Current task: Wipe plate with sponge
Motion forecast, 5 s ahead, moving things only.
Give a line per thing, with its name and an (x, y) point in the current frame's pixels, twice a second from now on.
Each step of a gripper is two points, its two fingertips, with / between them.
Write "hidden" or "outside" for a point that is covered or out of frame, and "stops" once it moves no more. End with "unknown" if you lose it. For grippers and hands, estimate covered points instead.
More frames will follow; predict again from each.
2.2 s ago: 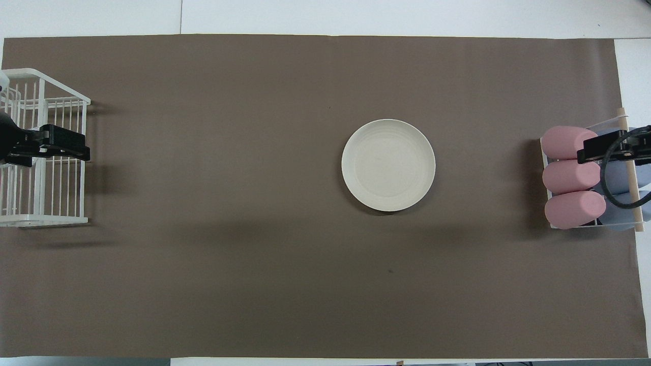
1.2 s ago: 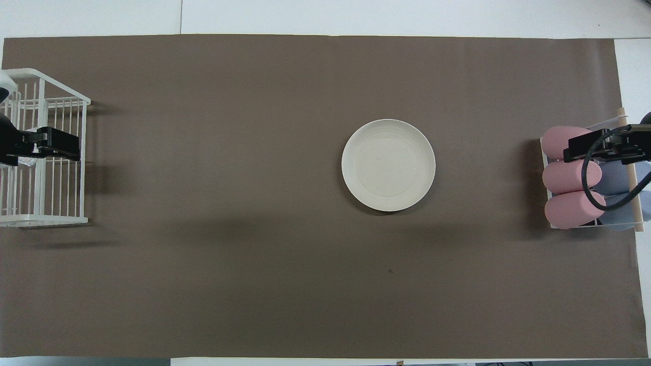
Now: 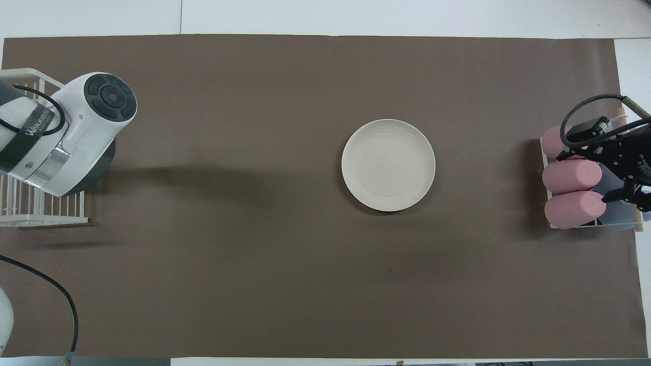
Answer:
silver mesh sponge: hidden hidden hidden hidden hidden (173, 160) (237, 164) (283, 178) (313, 203) (323, 222) (322, 226)
robot's left gripper: (62, 142)/(7, 130) (52, 150)/(1, 141) (27, 149)/(22, 148) (31, 146)/(30, 146) (91, 140)/(90, 140) (160, 145)/(159, 145) (222, 155)/(221, 155) (262, 164)/(262, 165) (289, 201)/(288, 201) (302, 220)/(302, 221) (300, 224)/(300, 224)
robot's right gripper: (604, 194)/(561, 156) (584, 203)/(553, 156) (565, 203)/(544, 152) (542, 206)/(523, 154) (536, 209)/(517, 157) (500, 222)/(481, 168) (495, 223)/(477, 169) (425, 238)/(417, 181) (368, 245)/(362, 189) (339, 257)/(334, 202) (340, 253)/(336, 213)

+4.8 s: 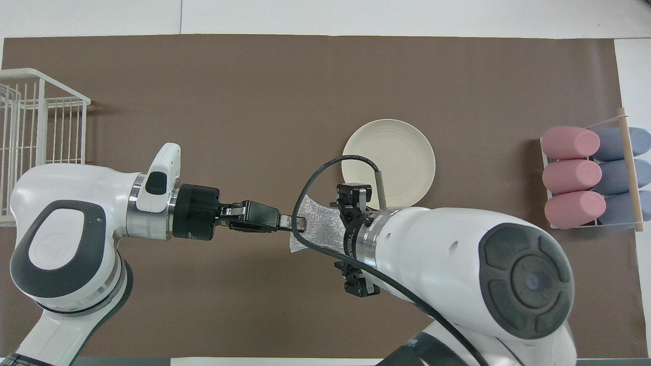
silver mesh sponge: (323, 226) (321, 227) (321, 228) (334, 223) (365, 190) (371, 185) (378, 185) (396, 177) (380, 177) (394, 169) (375, 175)
robot's left gripper: (301, 223)/(301, 223) (301, 225)/(300, 225) (301, 227)/(301, 227) (302, 229)/(295, 234) (281, 229)/(262, 236) (219, 219)/(192, 223) (187, 221)/(153, 220) (179, 221)/(143, 220) stops
robot's right gripper: (342, 260)/(337, 206) (338, 245)/(336, 221) (337, 234)/(337, 230) (345, 229)/(344, 225) (386, 188)/(385, 185) (383, 183)/(382, 181) (387, 185)/(386, 182) (416, 172)/(415, 170) (373, 178)/(372, 176) (410, 162)/(409, 160) (379, 176)/(378, 174)

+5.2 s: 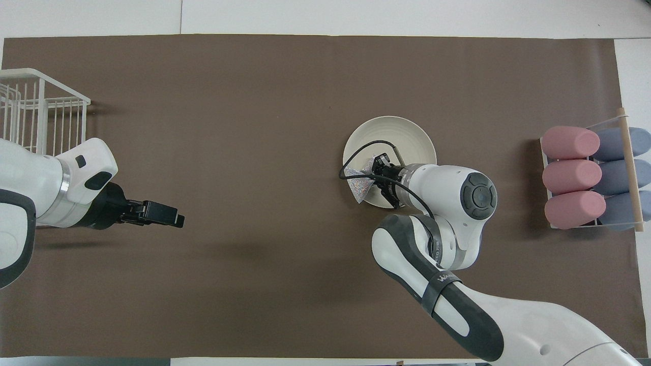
silver mesh sponge: (361, 181) (377, 185) (413, 192) (401, 210) (329, 228) (310, 228) (310, 229) (311, 227) (313, 226) (304, 227) (269, 224)
robot's left gripper: (178, 221)/(143, 219) (178, 220)/(142, 219) (194, 209)/(164, 217) (218, 184)/(202, 206) (261, 165)/(252, 196) (286, 179)/(274, 207) (295, 193)/(284, 215) (301, 209)/(299, 212) (300, 210)/(299, 211) (291, 210)/(290, 211) (255, 208)/(254, 209)
robot's right gripper: (374, 179)/(373, 177) (382, 185)/(381, 183) (427, 189)/(426, 186) (417, 211)/(416, 207) (343, 232)/(342, 228) (332, 231)/(332, 227) (333, 230)/(332, 226) (333, 230)/(333, 226) (334, 230)/(333, 224) (371, 243)/(356, 200) (468, 228)/(429, 189)

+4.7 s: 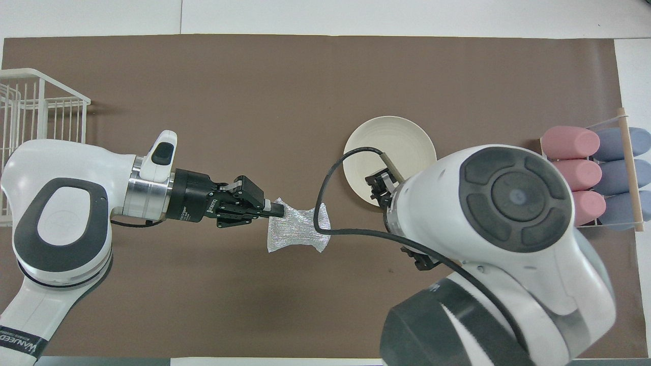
silver mesh sponge: (298, 227) (247, 222) (172, 207) (82, 186) hidden hidden hidden hidden hidden hidden (22, 167)
robot's left gripper: (280, 210)/(279, 211) (234, 206)/(233, 207) (160, 190)/(158, 191) (69, 166)/(66, 166) outside outside (16, 158)/(13, 159) (37, 153)/(1, 158) (55, 151)/outside (84, 143)/(31, 158) (81, 154)/(25, 169)
robot's right gripper: (405, 244)/(378, 197) (524, 212)/(478, 179) (595, 192)/(542, 177) (627, 177)/(573, 173) (639, 178)/(586, 175) stops

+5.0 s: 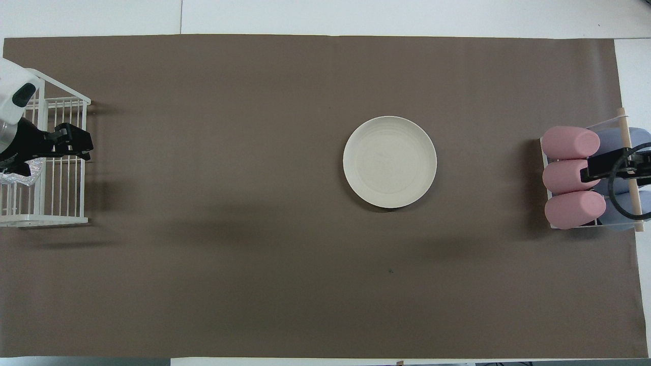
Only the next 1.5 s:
robot's left gripper: (82, 155)/(26, 170) (88, 184)/(29, 191) (87, 191)/(29, 195) (86, 181)/(28, 187)

